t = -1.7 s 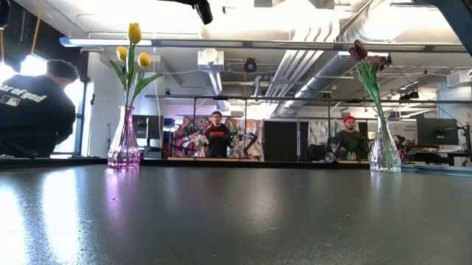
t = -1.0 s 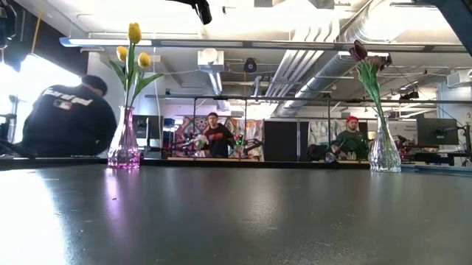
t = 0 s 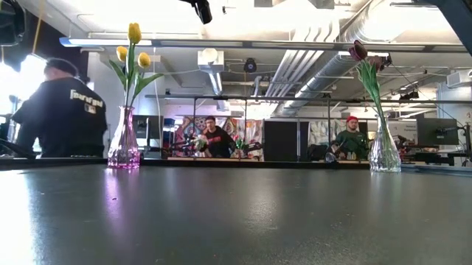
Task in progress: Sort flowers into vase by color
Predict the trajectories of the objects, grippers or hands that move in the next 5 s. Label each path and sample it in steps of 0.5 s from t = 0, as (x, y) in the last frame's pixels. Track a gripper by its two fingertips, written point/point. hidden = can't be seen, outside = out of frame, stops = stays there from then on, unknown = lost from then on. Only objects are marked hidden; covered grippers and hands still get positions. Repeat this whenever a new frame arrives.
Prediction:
left gripper: outside outside outside outside outside outside outside outside outside (139, 1)/(138, 0) (126, 7)/(125, 4)

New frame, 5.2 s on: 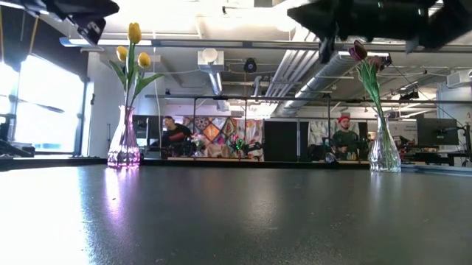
left gripper: (119, 10)/(117, 7) (113, 33)/(113, 30) (111, 39)/(111, 36) (110, 44)/(109, 42) (114, 56)/(113, 53) (120, 63)/(118, 60) (120, 69)/(119, 66) (121, 73)/(120, 70) stops
right gripper: (287, 13)/(288, 10) (317, 31)/(319, 28) (344, 42)/(345, 39) (359, 57)/(361, 54) (364, 68)/(366, 65) (366, 72)/(367, 68) stops

